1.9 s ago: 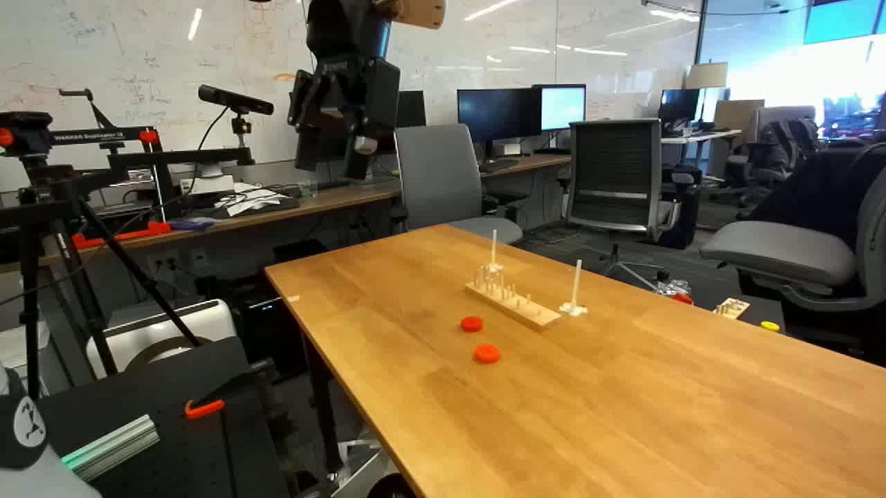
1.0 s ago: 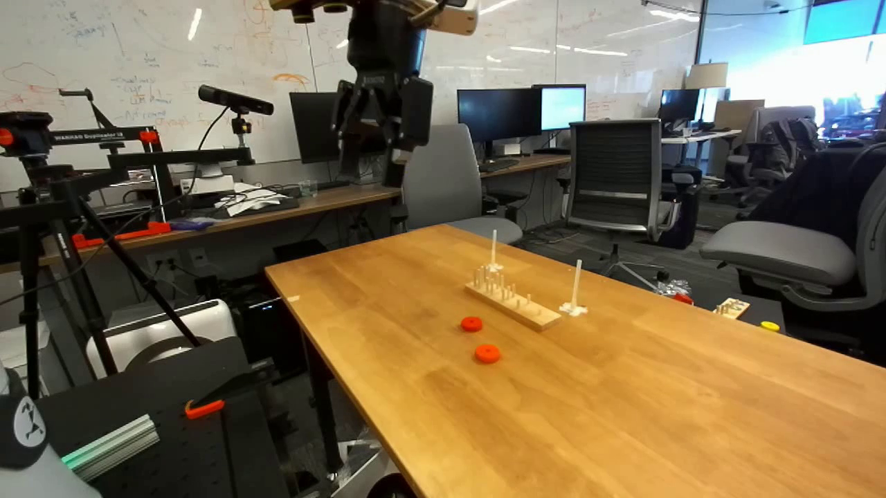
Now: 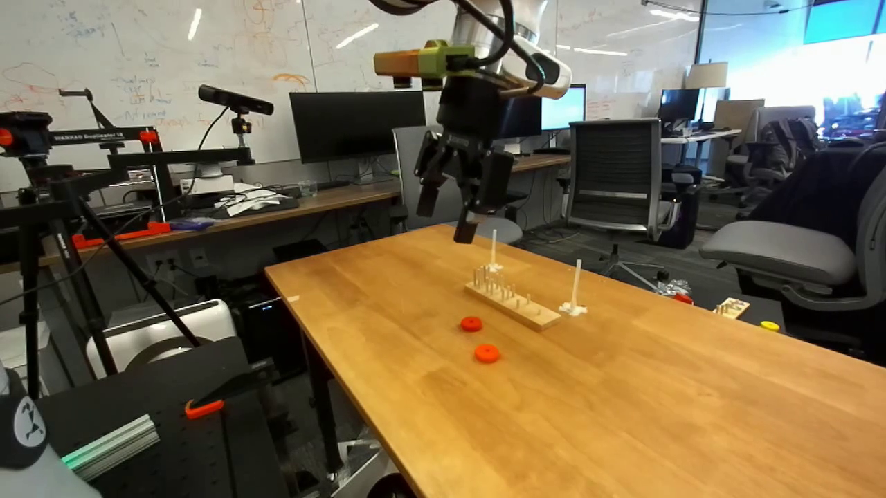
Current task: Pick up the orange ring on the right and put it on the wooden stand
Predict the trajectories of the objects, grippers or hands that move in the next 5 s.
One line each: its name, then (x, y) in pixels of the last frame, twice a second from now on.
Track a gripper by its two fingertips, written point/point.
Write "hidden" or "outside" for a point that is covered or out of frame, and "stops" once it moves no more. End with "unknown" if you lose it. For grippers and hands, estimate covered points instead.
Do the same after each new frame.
gripper: (463, 243)/(426, 219) (489, 285)/(462, 259) (518, 332)/(497, 303) (509, 365)/(490, 335) (508, 369)/(486, 340) (503, 369)/(480, 341) (508, 373)/(483, 344) (503, 377)/(477, 348) (499, 375)/(472, 347) (490, 364)/(470, 344) (485, 357)/(472, 345)

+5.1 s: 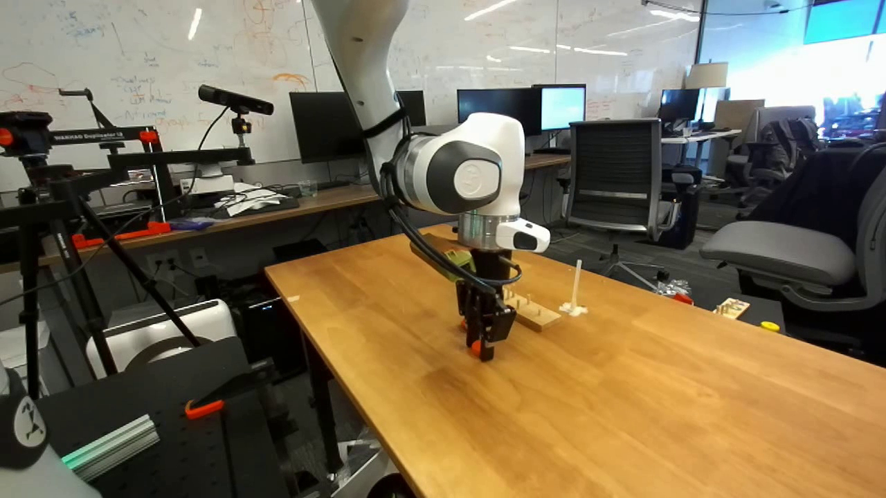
orange ring: (480, 349) (487, 327) (492, 306) (495, 286) (499, 269) (506, 278) (512, 285) (516, 291) stops
gripper: (486, 358)/(473, 346) (493, 341)/(481, 330) (499, 306)/(487, 296) (498, 279)/(488, 271) (506, 277)/(496, 270) (514, 289)/(506, 282) (518, 293)/(509, 286) stops

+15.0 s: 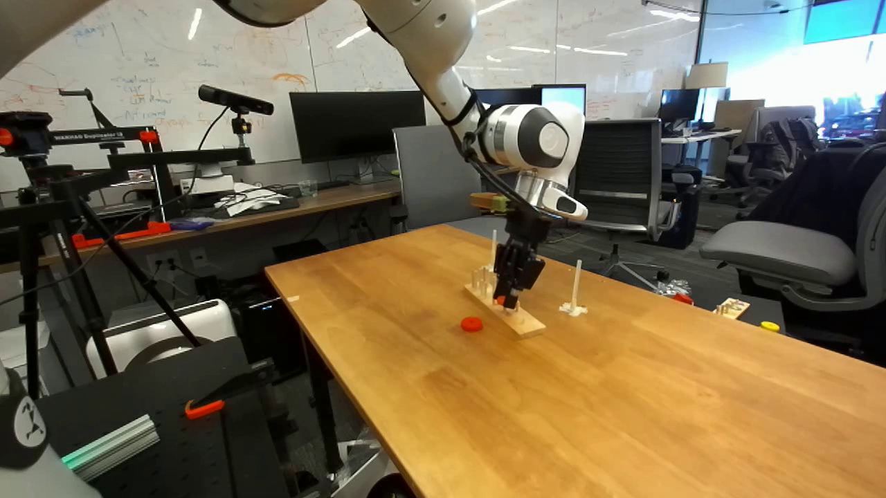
orange ring: (504, 300) (503, 302) (503, 302) (507, 300) (511, 299) (505, 303) (494, 309) (486, 302) (487, 304) (487, 310) (485, 313)
wooden peg stand: (503, 308) (501, 310) (501, 310) (505, 308) (508, 307) (502, 310) (494, 317) (493, 317) stops
gripper: (509, 308)/(500, 301) (507, 310)/(498, 303) (508, 310)/(499, 303) (515, 311)/(506, 303) (516, 311)/(507, 303) (509, 316)/(499, 307) (499, 322)/(488, 313) (492, 314)/(479, 305) (494, 314)/(481, 304) (492, 320)/(480, 310) (491, 321)/(479, 311)

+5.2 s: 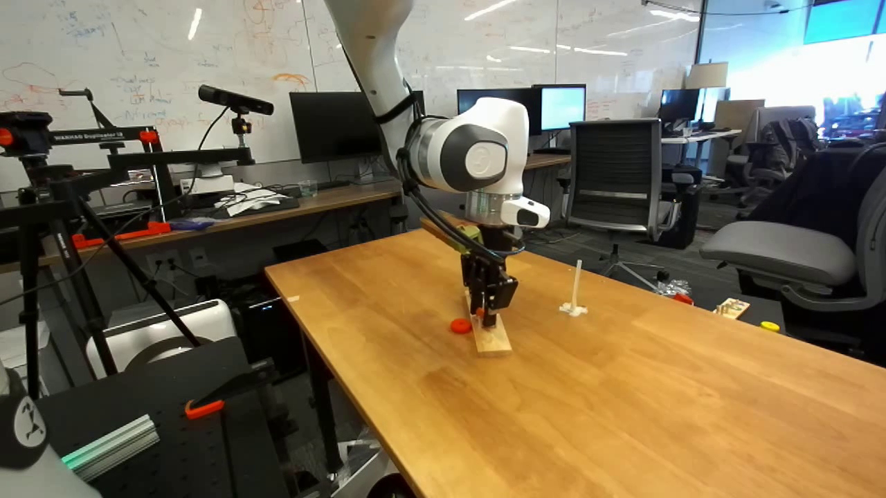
orange ring: (483, 314) (475, 311) (467, 307) (461, 305) (460, 307) (458, 312) (458, 315) (462, 315) stops
gripper: (488, 324)/(476, 314) (480, 333)/(468, 322) (466, 326)/(453, 315) (466, 318)/(453, 307) (465, 321)/(452, 310) (463, 326)/(450, 315) (462, 330)/(449, 318) (466, 328)/(453, 317) (470, 329)/(457, 317) stops

